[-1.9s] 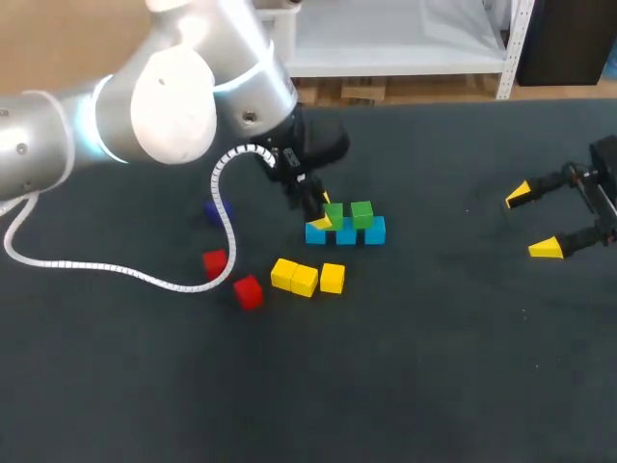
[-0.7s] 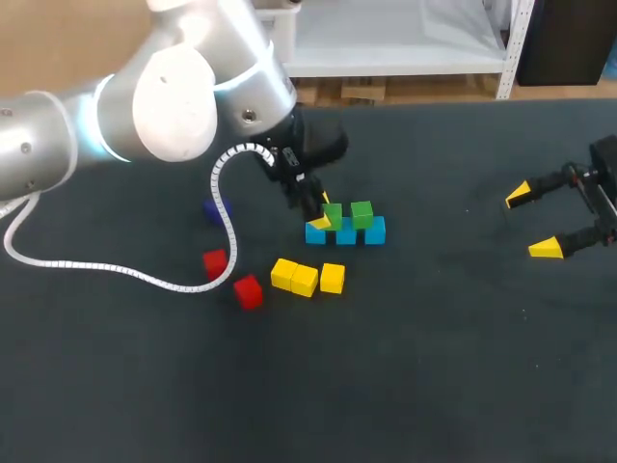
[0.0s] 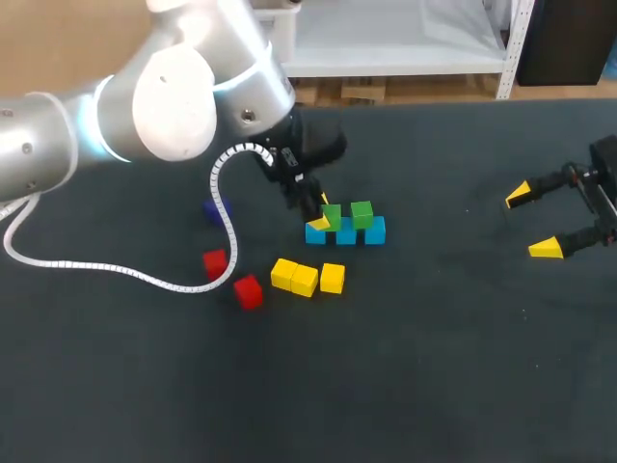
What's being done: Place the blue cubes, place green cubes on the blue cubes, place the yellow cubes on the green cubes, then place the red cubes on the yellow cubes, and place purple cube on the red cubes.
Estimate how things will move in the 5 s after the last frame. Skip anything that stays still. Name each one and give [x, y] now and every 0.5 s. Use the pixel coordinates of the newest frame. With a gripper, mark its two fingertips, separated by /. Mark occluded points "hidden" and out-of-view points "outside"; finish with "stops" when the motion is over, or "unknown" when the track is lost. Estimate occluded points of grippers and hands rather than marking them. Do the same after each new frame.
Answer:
robot's left gripper: [324, 212]/[324, 225] [324, 212]/[324, 225] [324, 212]/[324, 224] [323, 211]/[323, 226] [323, 198]/[322, 235] [321, 193]/[319, 231] [286, 181]/[287, 220] [258, 172]/[254, 214] [254, 166]/[249, 208] stops
robot's right gripper: [528, 249]/[508, 205] [528, 249]/[508, 205] [528, 249]/[508, 205] [528, 249]/[508, 205] [528, 249]/[508, 205] [528, 249]/[508, 205] [528, 249]/[508, 205] [528, 249]/[508, 205] [528, 249]/[508, 205] [505, 254]/[484, 207] [404, 302]/[398, 248]

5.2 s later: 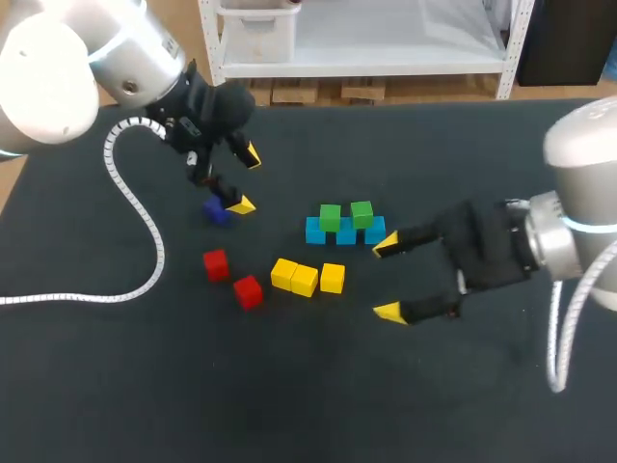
yellow cube: [333, 278] [333, 278] [333, 278] [333, 278] [333, 278] [327, 281] [329, 266] [337, 237] [344, 209] [346, 198] [346, 199]
robot's right gripper: [379, 309]/[378, 254] [344, 307]/[348, 255] [332, 306]/[339, 256] [334, 299]/[342, 267] [332, 289]/[339, 265] [330, 287]/[335, 270] [332, 275]/[334, 257] [349, 226]/[347, 209] [348, 206]/[347, 189] [353, 207]/[352, 191] [348, 210]/[347, 194]

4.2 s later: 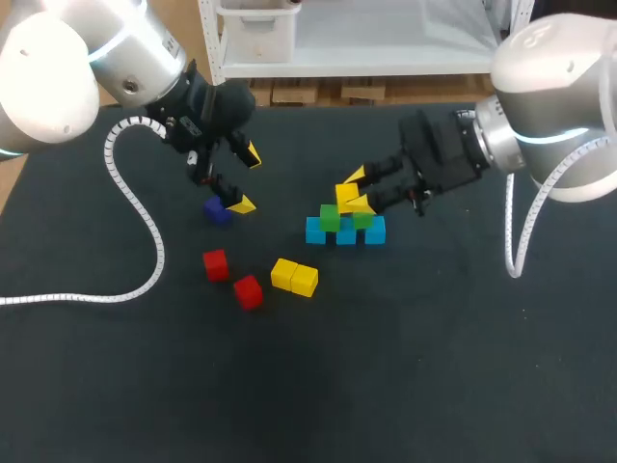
robot's right gripper: [350, 205]/[348, 189] [353, 207]/[352, 192] [345, 209]/[345, 193] [346, 208]/[345, 192] [347, 208]/[346, 192] [347, 208]/[347, 192] [348, 208]/[347, 193] [346, 209]/[345, 192] [346, 209]/[345, 191] [354, 218]/[352, 174] [403, 238]/[407, 193]

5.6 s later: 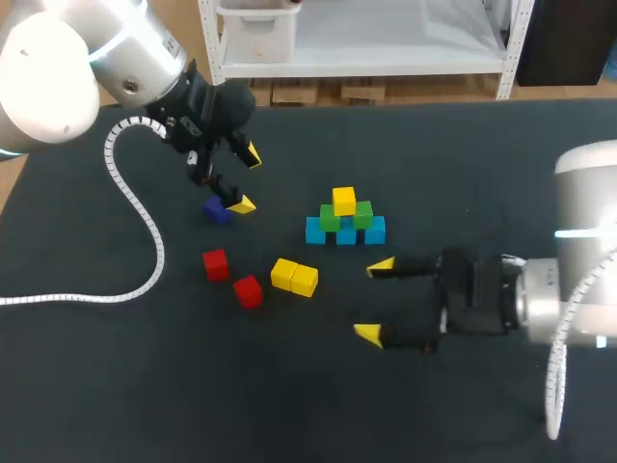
yellow cube: [305, 281] [305, 281] [305, 281] [305, 281] [305, 280] [306, 281] [333, 281] [387, 267] [415, 238] [403, 214] [389, 198]
robot's right gripper: [362, 326]/[373, 274] [302, 314]/[317, 262] [293, 305]/[311, 256] [297, 303]/[316, 260] [302, 291]/[313, 267] [307, 285]/[314, 269] [334, 286]/[340, 269] [390, 272]/[392, 254] [421, 243]/[419, 224] [411, 209]/[408, 191] [395, 198]/[393, 180]

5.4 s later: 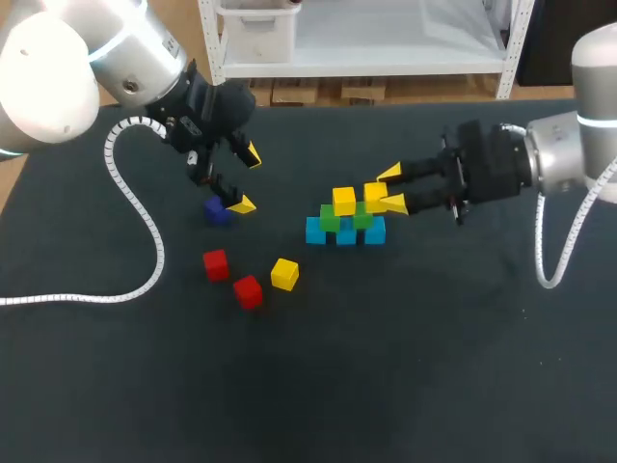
robot's right gripper: [381, 201]/[380, 184] [374, 197]/[372, 181] [376, 197]/[374, 181] [374, 200]/[372, 185] [372, 201]/[371, 185] [371, 201]/[369, 185] [371, 202]/[370, 186] [371, 202]/[369, 186] [370, 207]/[367, 180] [393, 211]/[388, 174] [388, 200]/[387, 197]

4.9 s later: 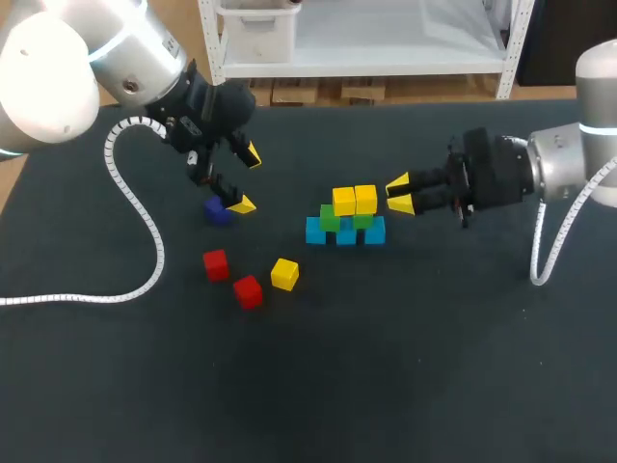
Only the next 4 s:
robot's right gripper: [389, 202]/[388, 192] [381, 200]/[381, 199] [378, 199]/[378, 198] [391, 201]/[391, 200] [434, 214]/[419, 183] [441, 226]/[417, 176] [449, 222]/[432, 172] [485, 211]/[475, 156] [487, 210]/[476, 155]

